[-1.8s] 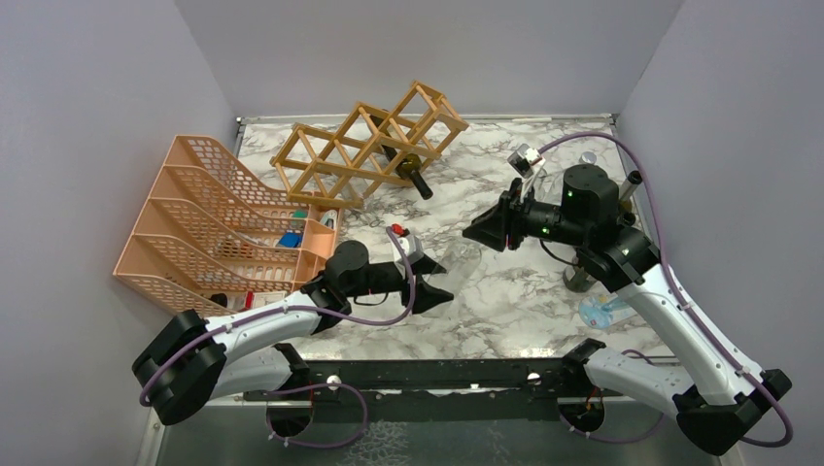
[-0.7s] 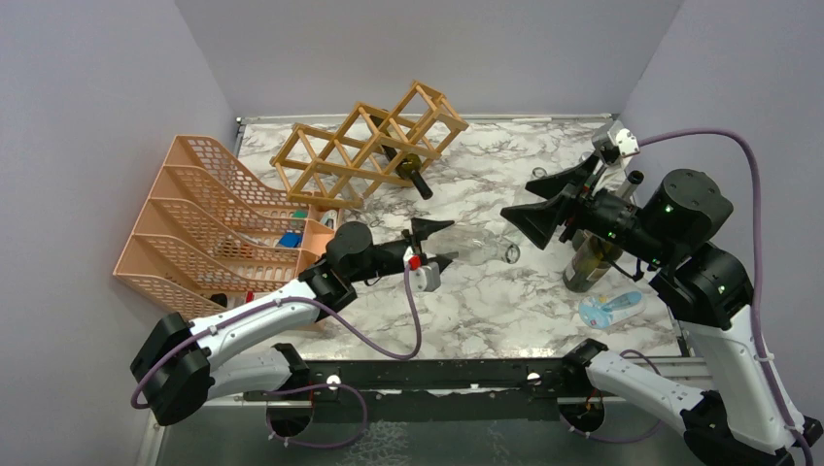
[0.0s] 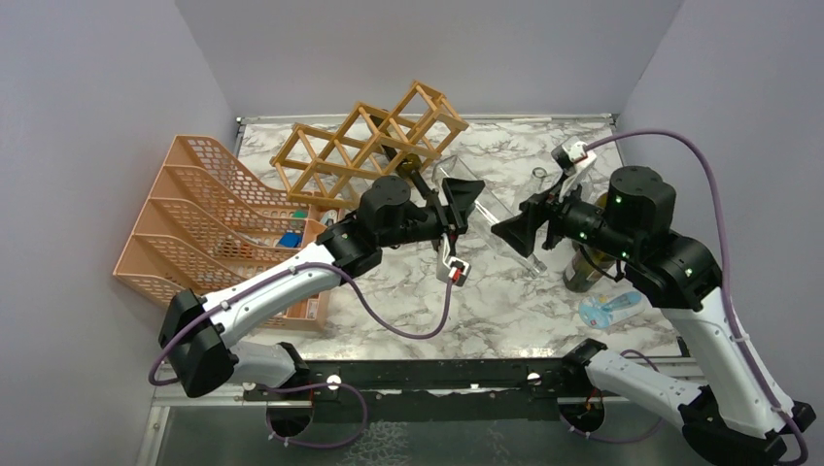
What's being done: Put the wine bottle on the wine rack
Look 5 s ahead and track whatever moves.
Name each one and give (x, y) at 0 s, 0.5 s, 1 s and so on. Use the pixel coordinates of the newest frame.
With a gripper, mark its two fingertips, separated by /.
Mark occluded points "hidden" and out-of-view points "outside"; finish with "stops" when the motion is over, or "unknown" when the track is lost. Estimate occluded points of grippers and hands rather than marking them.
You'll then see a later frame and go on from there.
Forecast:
clear glass bottle: (484, 210) (479, 209) (478, 206) (480, 202) (486, 196) (459, 206) (417, 203) (402, 183) (387, 165) (376, 151) (375, 149)
robot's left gripper: (485, 186)/(476, 204) (482, 190)/(472, 208) (479, 187)/(469, 206) (475, 173)/(465, 209) (394, 134)/(433, 168) (344, 161)/(392, 173) (309, 178)/(358, 182) (308, 178)/(356, 181) (324, 180)/(371, 186) (328, 178)/(375, 188) (329, 182)/(376, 194)
robot's right gripper: (493, 226)/(518, 205) (483, 243)/(506, 229) (481, 242)/(499, 232) (490, 231)/(510, 223) (488, 227)/(509, 221) (459, 235)/(478, 228) (418, 237)/(437, 230) (404, 215)/(425, 211) (383, 198)/(403, 197) (367, 182)/(387, 180) (365, 175)/(385, 171)

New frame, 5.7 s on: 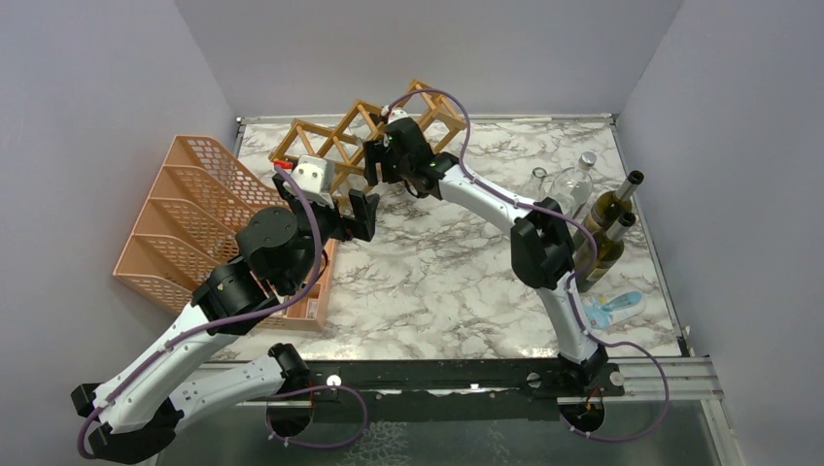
clear square glass bottle: (524, 211) (524, 211) (524, 211) (524, 211) (524, 211) (524, 211) (524, 211) (515, 215) (498, 228) (469, 254) (462, 254)
robot's left gripper: (330, 182)/(377, 195) (330, 183)/(377, 196) (331, 184)/(377, 197) (331, 185)/(377, 198) (333, 186)/(379, 199) (341, 195)/(385, 210) (357, 205)/(398, 222) (364, 206)/(404, 223) (395, 233)/(428, 254) (438, 259)/(457, 288) (449, 261)/(460, 284)
robot's right gripper: (365, 176)/(391, 169) (366, 163)/(396, 155) (370, 169)/(394, 162) (371, 173)/(398, 162) (404, 163)/(437, 150) (509, 154)/(550, 152) (524, 180)/(551, 180) (525, 181)/(537, 181) (502, 198)/(513, 195) (478, 223)/(485, 219) (474, 226)/(480, 221)

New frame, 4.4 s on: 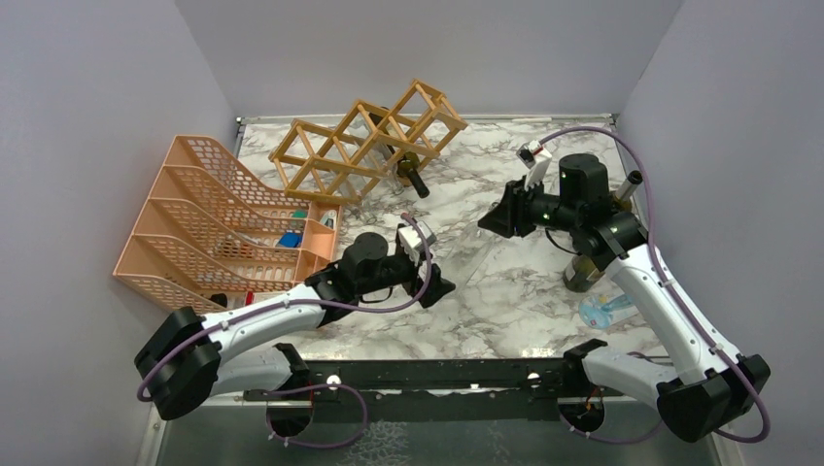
clear square glass bottle: (471, 254) (462, 255) (463, 251) (468, 234) (478, 205) (490, 182) (490, 177) (491, 181) (491, 181) (490, 182) (472, 191)
robot's left gripper: (434, 256)/(455, 285) (448, 260)/(460, 283) (451, 265)/(460, 287) (451, 243)/(460, 268) (464, 187)/(470, 213) (481, 158)/(478, 180) (489, 162)/(480, 180) (490, 166)/(479, 186) (472, 166)/(469, 208) (411, 165)/(442, 198) (391, 223)/(429, 232)
robot's right gripper: (481, 221)/(489, 217) (474, 226)/(480, 222) (475, 226)/(481, 221) (478, 224)/(493, 208) (501, 209)/(522, 188) (504, 213)/(527, 192) (499, 219)/(520, 202) (499, 219)/(515, 206) (502, 214)/(520, 203) (501, 222)/(521, 216) (477, 215)/(496, 212)

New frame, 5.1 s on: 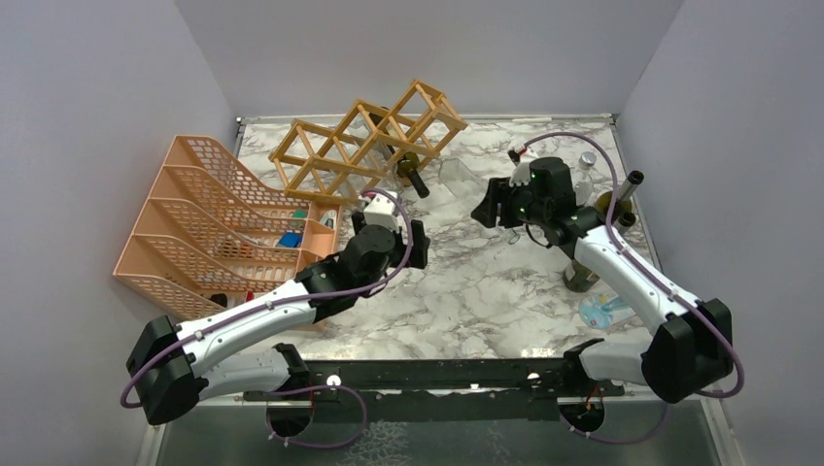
clear square glass bottle: (470, 192) (458, 164) (448, 150) (431, 129) (425, 126) (425, 126) (430, 130) stops
robot's left gripper: (390, 233)/(428, 239) (385, 266)/(420, 266) (383, 262)/(418, 264) (387, 252)/(423, 256) (388, 251)/(424, 255) (383, 245)/(420, 249) (384, 199)/(426, 205) (377, 197)/(419, 204) (373, 195)/(416, 202) stops
robot's right gripper: (474, 213)/(493, 210) (455, 178)/(473, 178) (448, 170)/(466, 171) (432, 150)/(448, 152) (421, 140)/(437, 143) (418, 141)/(442, 144) (426, 132)/(453, 133) (446, 120)/(475, 118) (443, 150)/(471, 148) (447, 164)/(457, 162) (448, 163)/(456, 159)

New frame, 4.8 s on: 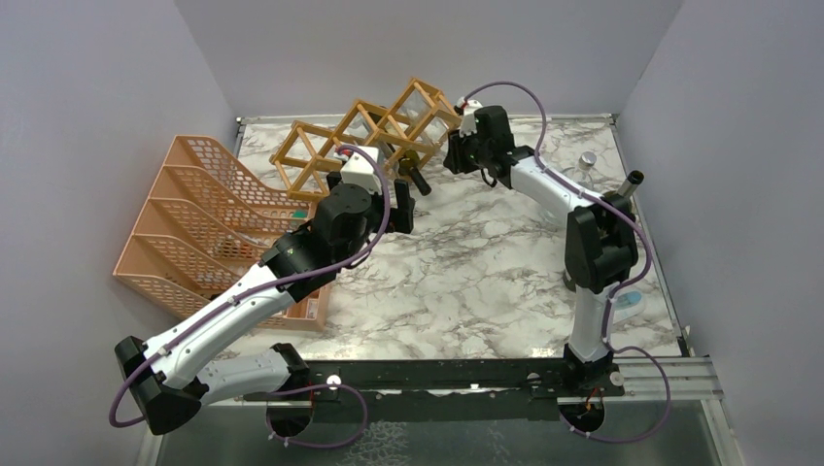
green labelled wine bottle: (595, 257) (595, 257) (595, 257) (595, 257) (595, 257) (595, 257) (595, 257) (583, 260) (514, 249) (472, 264) (457, 272)
robot's left gripper: (369, 193)/(412, 200) (366, 193)/(408, 200) (360, 191)/(403, 198) (350, 185)/(393, 193) (353, 190)/(396, 200) (358, 192)/(400, 203) (360, 192)/(402, 203) (364, 194)/(405, 206) (406, 227)/(437, 245) (445, 254)/(464, 280) (449, 261)/(461, 293)
robot's right gripper: (447, 164)/(456, 161) (447, 163)/(463, 155) (444, 155)/(475, 141) (510, 152)/(550, 146) (596, 182)/(641, 196) (598, 211)/(637, 229) (608, 219)/(637, 233) (605, 216)/(619, 221) (532, 206)/(543, 206) (488, 218)/(495, 215) (473, 226)/(474, 218)

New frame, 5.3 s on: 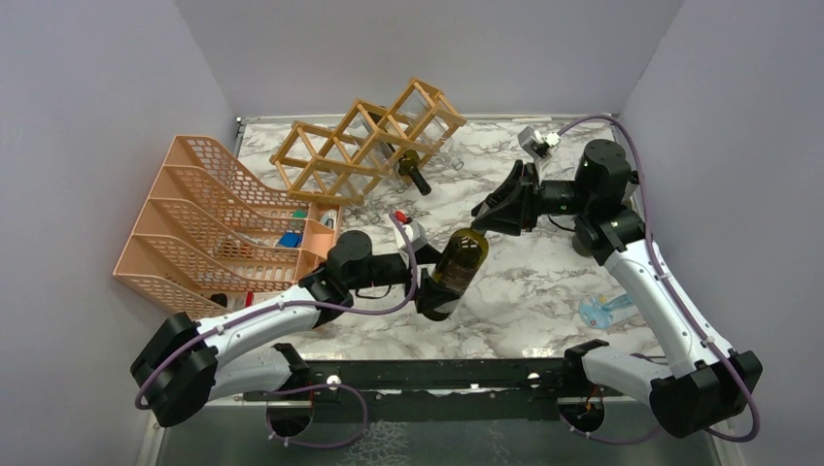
green labelled wine bottle: (457, 268) (461, 264) (463, 265) (469, 237) (479, 216) (492, 200) (491, 199) (486, 203) (482, 206) (490, 198) (518, 171)
robot's left gripper: (449, 260)/(460, 294) (457, 266)/(466, 297) (466, 264)/(473, 292) (462, 243)/(473, 275) (469, 188)/(483, 225) (485, 161)/(489, 191) (495, 177)/(484, 199) (493, 181)/(479, 200) (492, 180)/(477, 199) (494, 175)/(477, 199) (498, 167)/(486, 196)
robot's right gripper: (473, 222)/(472, 213) (473, 220)/(471, 210) (475, 220)/(474, 210) (486, 221)/(489, 190) (524, 210)/(546, 172) (538, 215)/(564, 177) (526, 229)/(554, 210) (512, 254)/(532, 243) (498, 259)/(510, 253) (500, 258)/(507, 254) (519, 225)/(529, 224)

